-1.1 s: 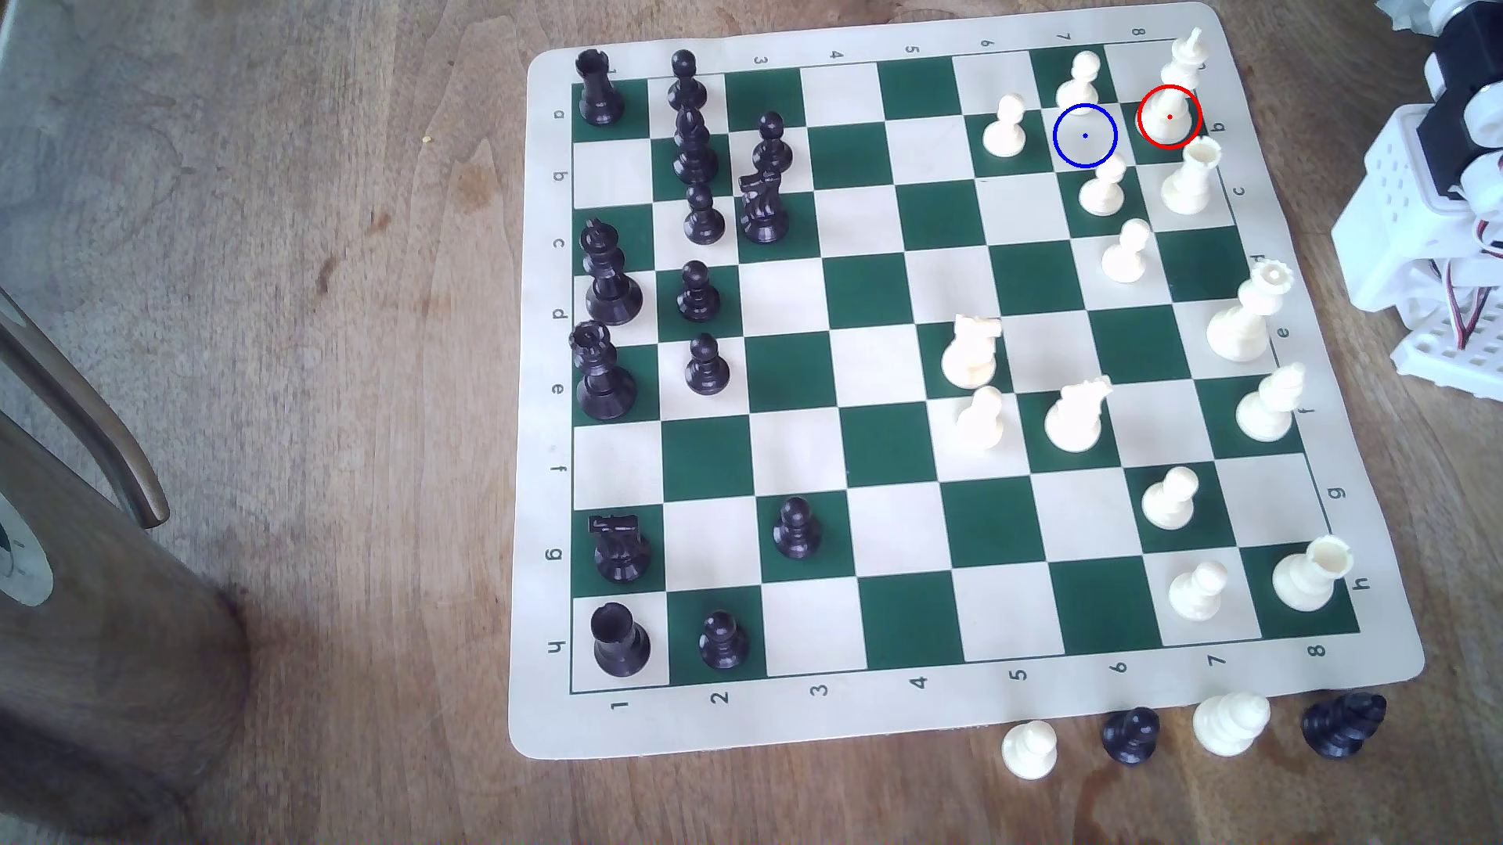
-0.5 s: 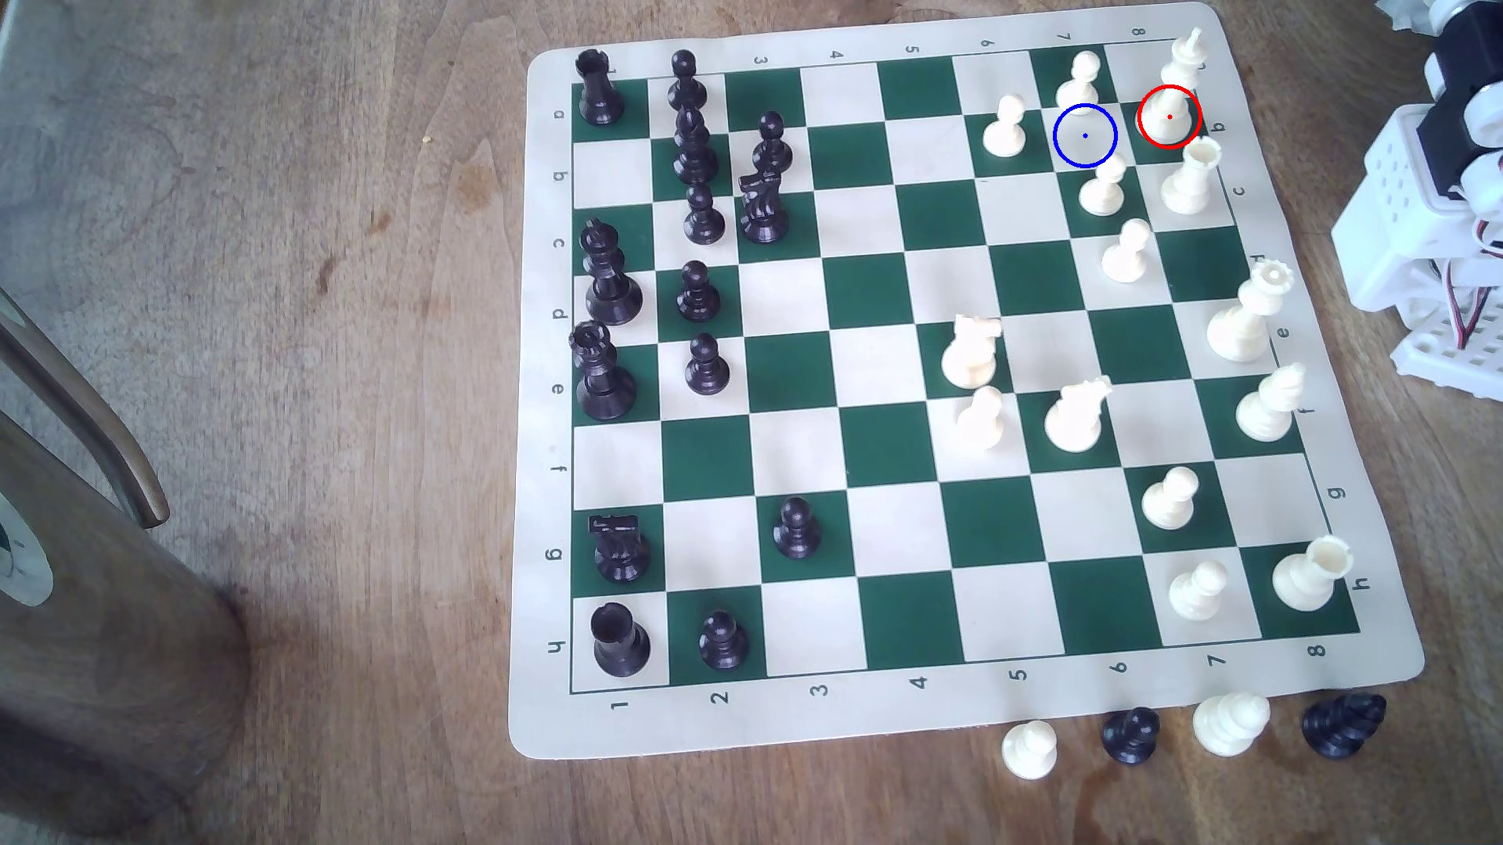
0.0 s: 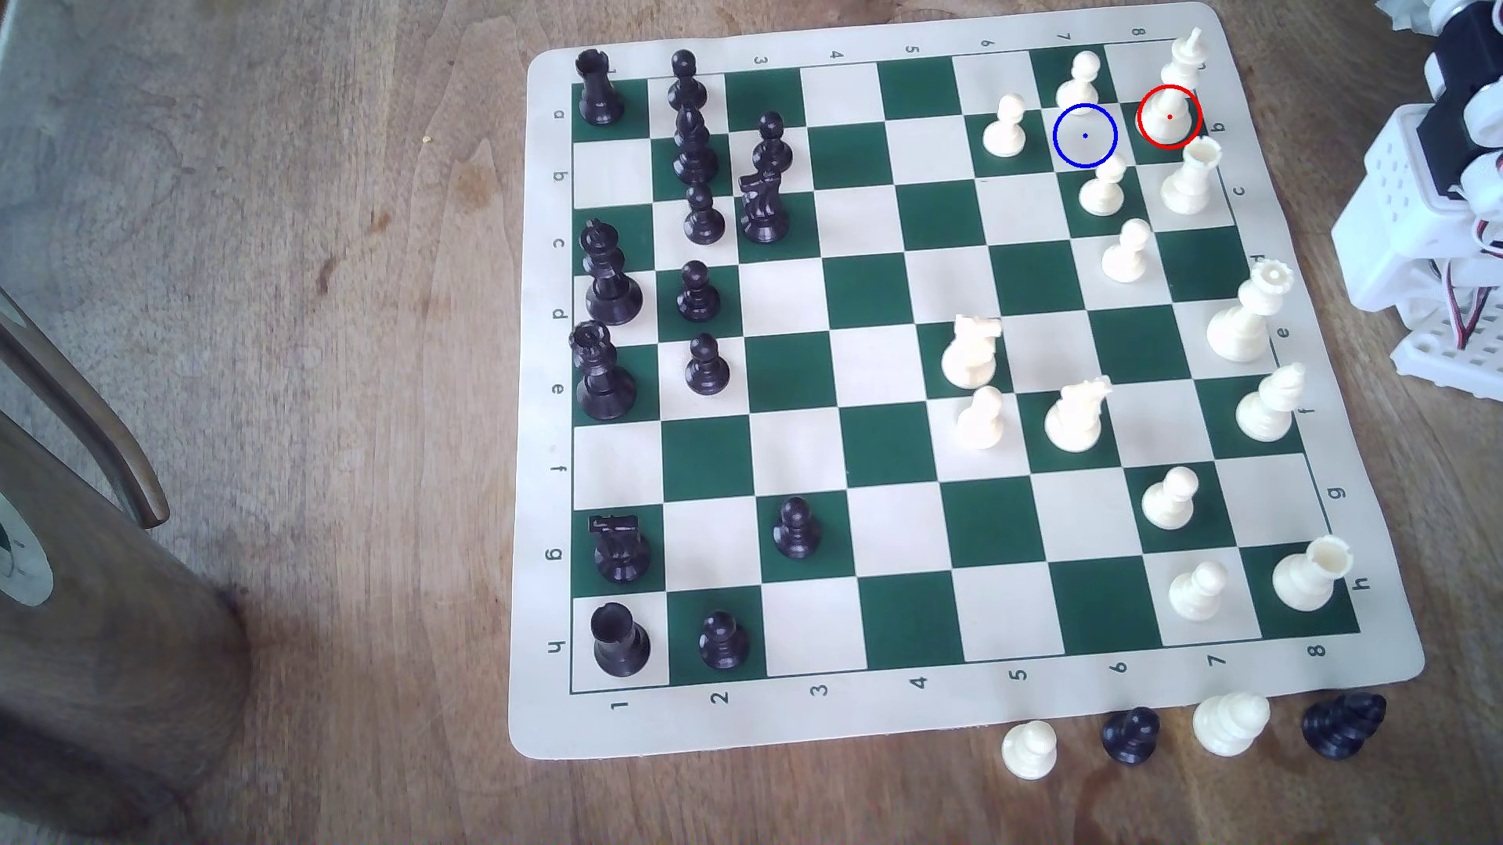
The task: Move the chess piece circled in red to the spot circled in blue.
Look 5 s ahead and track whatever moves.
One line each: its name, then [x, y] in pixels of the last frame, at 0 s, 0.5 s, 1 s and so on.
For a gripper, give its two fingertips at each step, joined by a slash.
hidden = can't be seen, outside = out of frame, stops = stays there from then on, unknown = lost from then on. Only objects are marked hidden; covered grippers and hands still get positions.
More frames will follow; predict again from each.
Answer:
white chess king: [1177, 89] [1177, 89] [1177, 89] [1177, 89] [1177, 89] [1178, 88] [1179, 87] [1169, 52] [1167, 33] [1137, 61] [1109, 71]
gripper: outside outside outside outside [1199, 49]/[1223, 34] [1186, 62]/[1211, 46] [1174, 80]/[1199, 64] [1172, 78]/[1183, 71] [1179, 54]/[1190, 46] [1148, 87]/[1157, 77] [1117, 103]/[1126, 94]

